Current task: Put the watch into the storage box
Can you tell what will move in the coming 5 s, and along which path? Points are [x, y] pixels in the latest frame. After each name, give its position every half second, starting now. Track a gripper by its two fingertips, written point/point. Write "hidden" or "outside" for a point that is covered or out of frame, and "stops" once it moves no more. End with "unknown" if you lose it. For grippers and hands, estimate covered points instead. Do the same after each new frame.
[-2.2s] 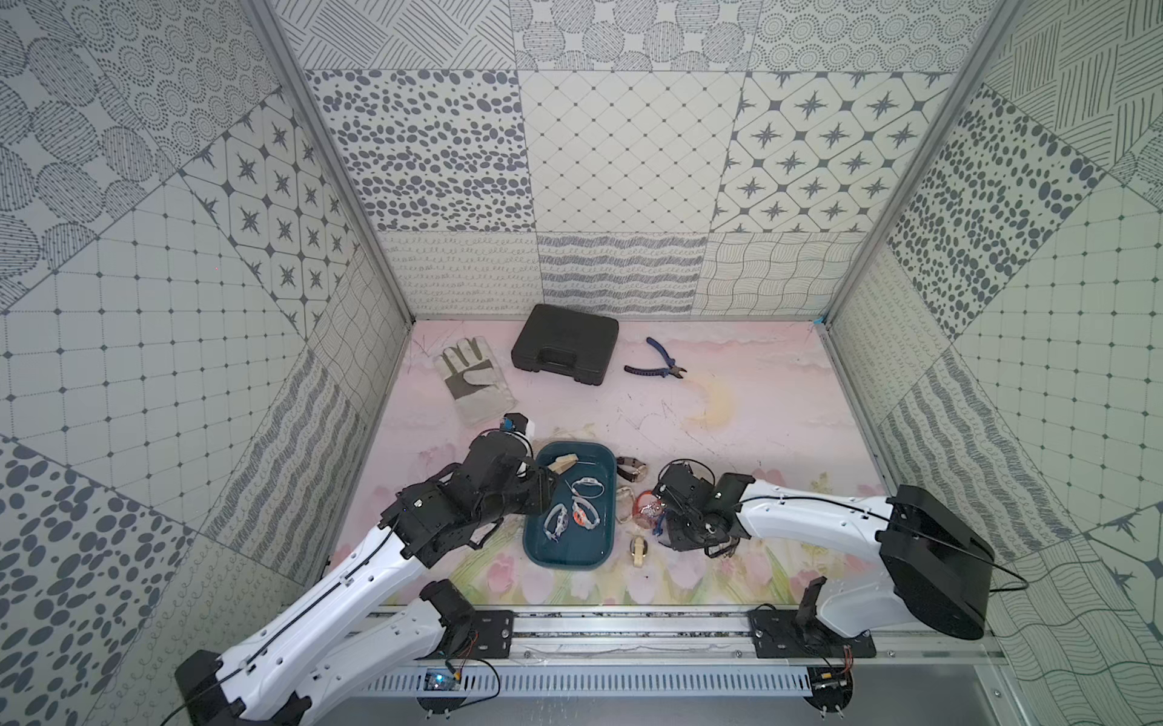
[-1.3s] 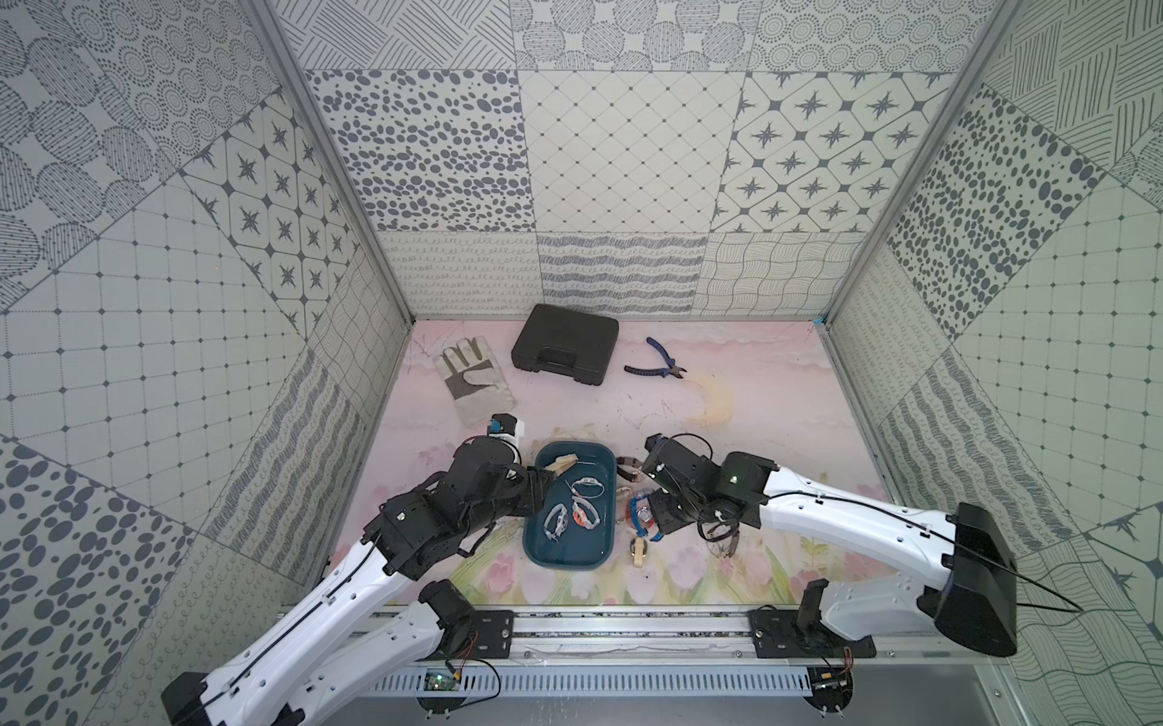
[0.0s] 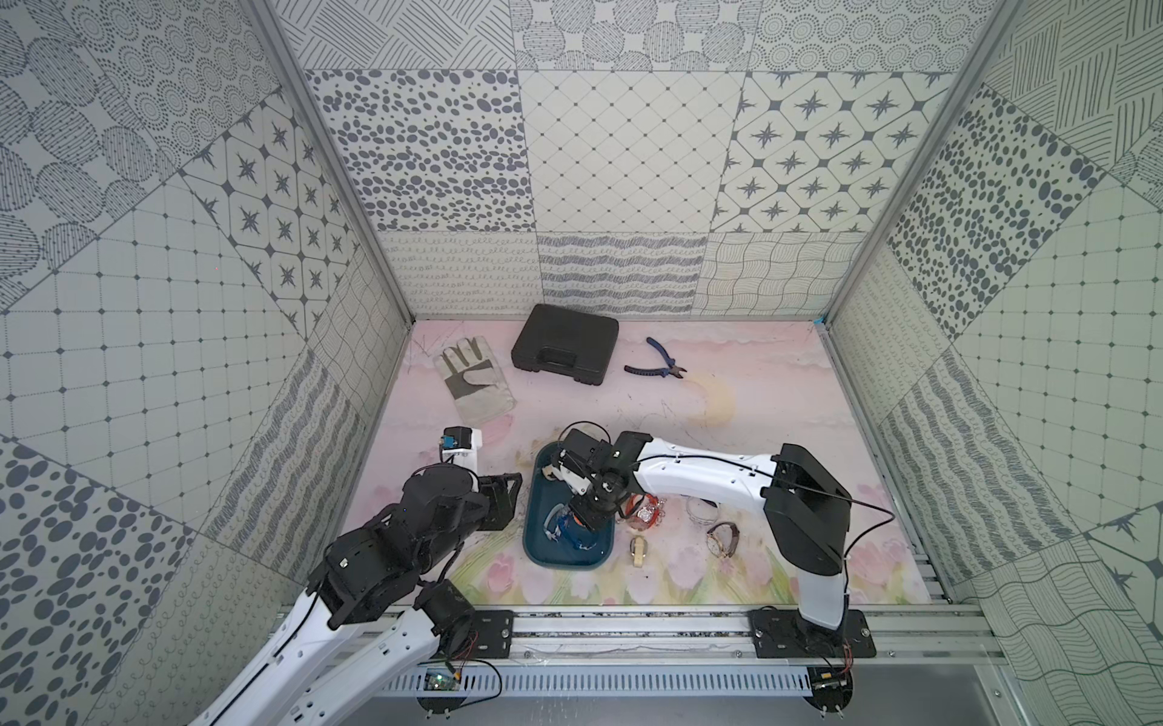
left gripper: [520, 479]/[512, 512] [520, 480]/[512, 513] [520, 481]/[512, 514] [534, 486]/[526, 517] [557, 494]/[548, 521] [580, 503]/[571, 526] [649, 503]/[638, 525] stops
right gripper: [581, 521]/[589, 528] [580, 526]/[588, 533] [579, 526]/[592, 537] [598, 517]/[612, 531] [630, 504]/[641, 522] [663, 492]/[671, 512] [714, 456]/[721, 474] stops

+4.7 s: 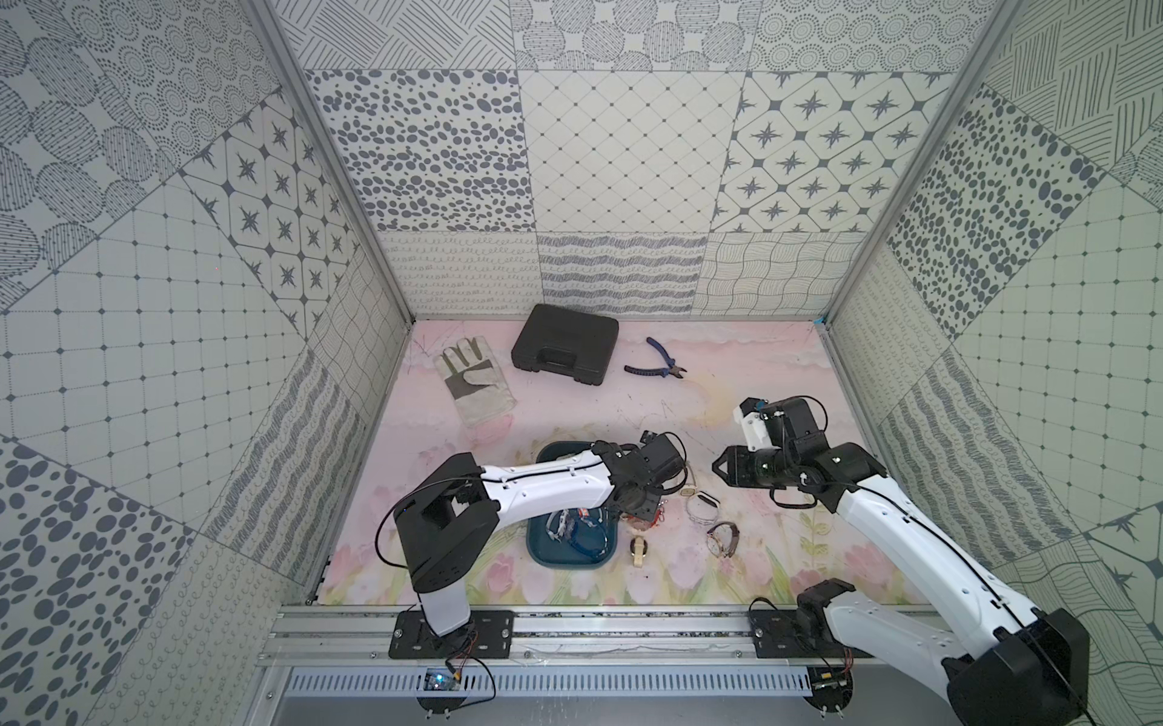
red watch: [645, 512] [646, 511] [652, 499] [656, 477] [631, 470] [578, 487] [549, 505] stops
left gripper: [647, 512]/[636, 517] [646, 511]/[637, 516] [649, 498]/[642, 505] [650, 477]/[643, 485] [623, 472]/[616, 481] [573, 486]/[566, 494] [549, 500]/[541, 505] [552, 497]/[537, 501] [556, 495]/[539, 500] [561, 495]/[543, 503] [561, 492]/[549, 508]
right gripper: [712, 463]/[720, 481] [711, 464]/[718, 482] [706, 469]/[713, 486] [699, 474]/[707, 492] [695, 476]/[704, 494] [694, 479]/[703, 497] [692, 483]/[701, 501] [691, 486]/[700, 504] [689, 488]/[698, 507] [687, 492]/[696, 510] [669, 517]/[678, 535]

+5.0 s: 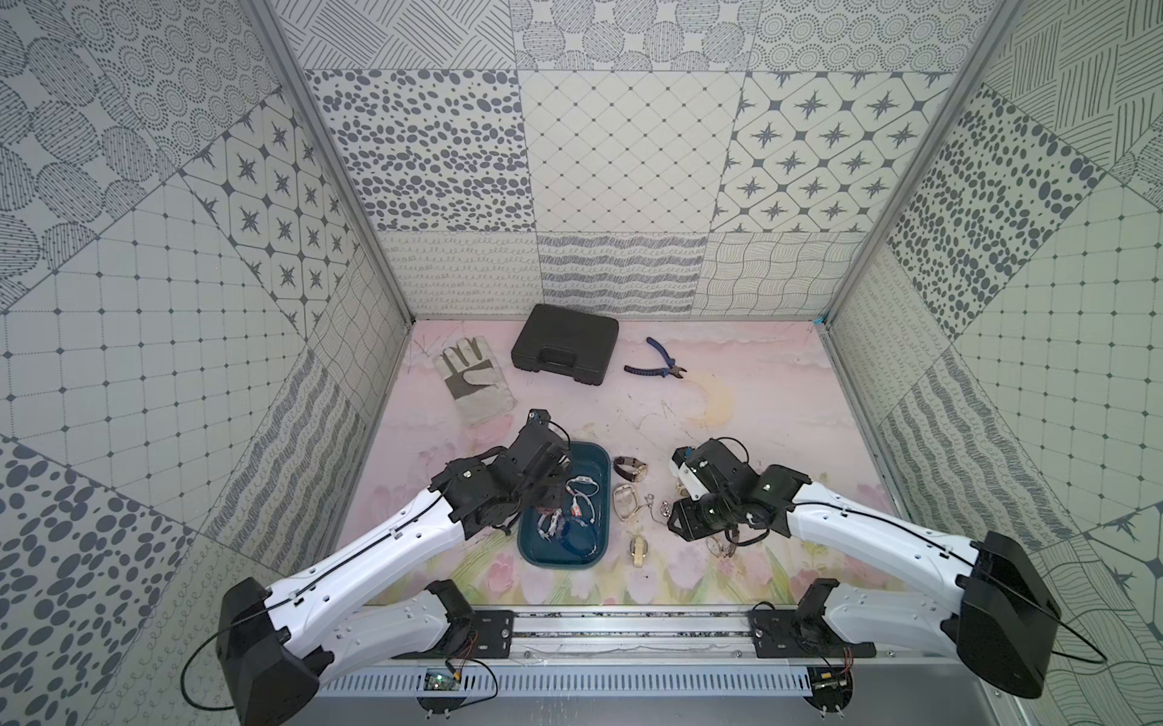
slim silver-pink watch: [661, 512] [661, 512] [661, 512] [661, 513] [657, 516] [655, 519] [654, 519] [654, 519] [654, 519] [649, 515] [635, 495]
right gripper: [669, 517]/[678, 535] [661, 515]/[674, 535] [660, 518]/[672, 537] [659, 519]/[670, 535] [658, 520]/[668, 535] [659, 517]/[670, 535] [658, 521]/[671, 543] [658, 525]/[668, 542] [658, 524]/[665, 535] [656, 521]/[663, 532] [661, 499]/[667, 510]

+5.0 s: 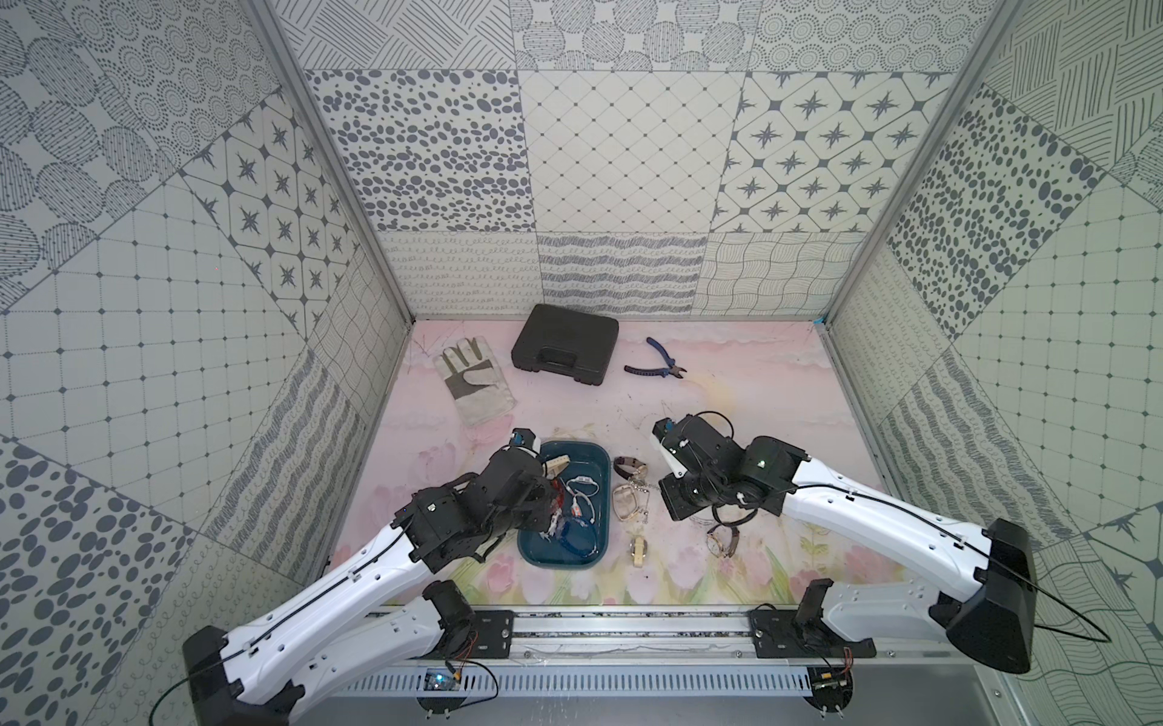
slim silver-pink watch: [634, 494] [624, 469] [586, 483] [574, 485] [572, 485] [575, 493] [578, 502] stops
left gripper: [551, 499]/[543, 523] [548, 499]/[541, 523] [536, 501]/[530, 526] [534, 501]/[529, 526] [534, 501]/[529, 526] [534, 501]/[529, 526] [534, 501]/[529, 526] [558, 509]/[548, 533] [625, 544]/[609, 557] [658, 551]/[641, 562] [652, 548]/[639, 559]
right gripper: [661, 497]/[667, 508] [646, 476]/[653, 487] [608, 484]/[615, 495] [592, 483]/[600, 492] [591, 481]/[598, 492] [588, 481]/[600, 498] [597, 476]/[610, 496] [655, 495]/[666, 515] [693, 480]/[703, 499] [705, 474]/[714, 492] [704, 474]/[714, 492]

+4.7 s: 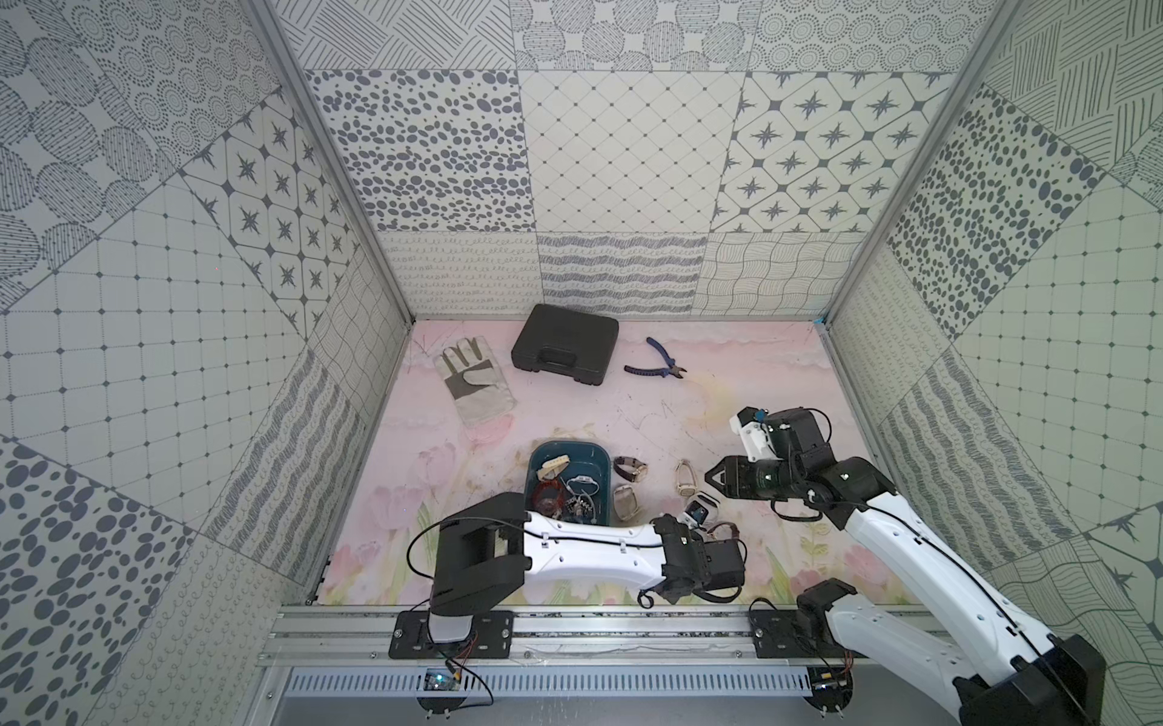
left gripper: [656, 548]/[640, 561] [649, 547]/[638, 557] [643, 546]/[636, 554] [631, 537]/[624, 545] [612, 522]/[605, 529] [588, 488]/[580, 495] [596, 477]/[589, 485] [600, 477]/[588, 487] [602, 476]/[585, 488] [586, 477]/[573, 497] [560, 491]/[551, 517]
right gripper: [705, 474]/[714, 492] [704, 475]/[713, 493] [703, 476]/[712, 494] [702, 476]/[711, 494] [700, 476]/[709, 494] [700, 476]/[709, 494] [700, 476]/[709, 494] [700, 476]/[709, 494] [700, 476]/[709, 494] [671, 491]/[682, 509] [639, 495]/[650, 514]

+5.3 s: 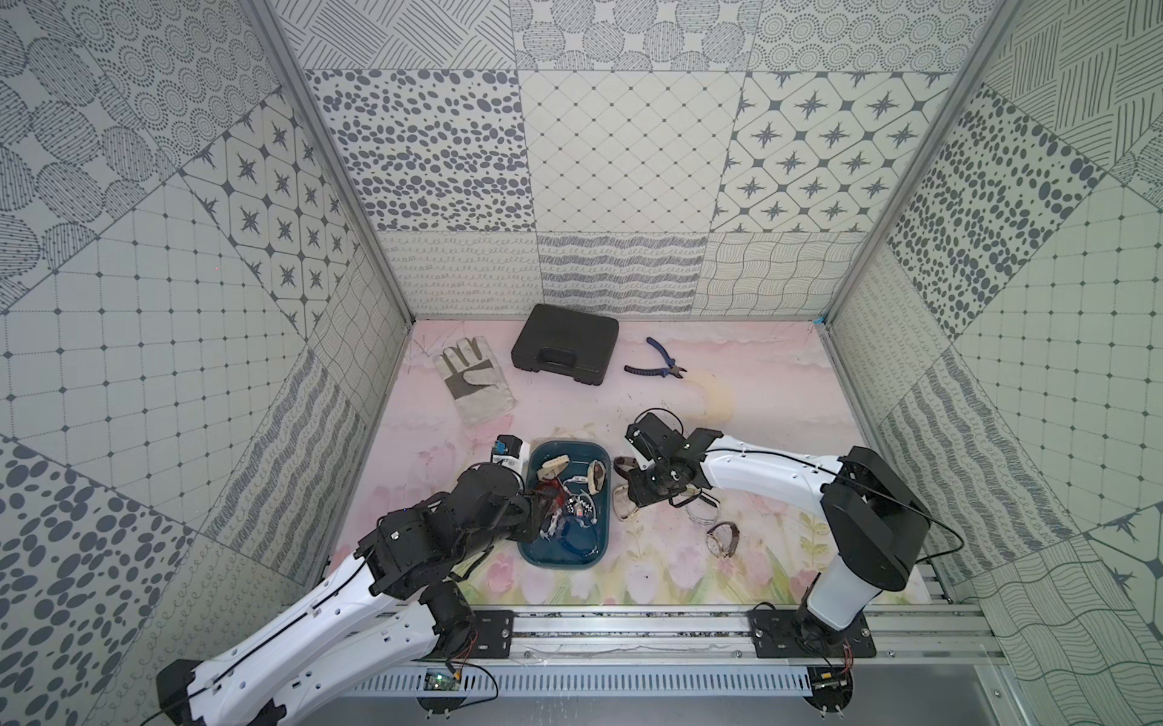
beige strap watch: [625, 501] [626, 500] [627, 497] [620, 488] [579, 526] [576, 535] stops
left gripper: [543, 503]/[536, 530] [539, 505]/[532, 532] [538, 505]/[531, 532] [540, 499]/[531, 532] [526, 496]/[517, 534] [524, 495]/[514, 534] [523, 496]/[514, 534] [524, 497]/[515, 535] [527, 498]/[517, 536] [548, 510]/[539, 537] [592, 500]/[580, 525]
right gripper: [627, 486]/[638, 506] [625, 489]/[636, 506] [628, 493]/[636, 505] [629, 484]/[636, 494] [585, 515]/[592, 524] [580, 522]/[587, 531] [578, 534]/[590, 543] [577, 529]/[594, 543] [581, 518]/[598, 535] [609, 503]/[623, 521] [660, 477]/[671, 497]

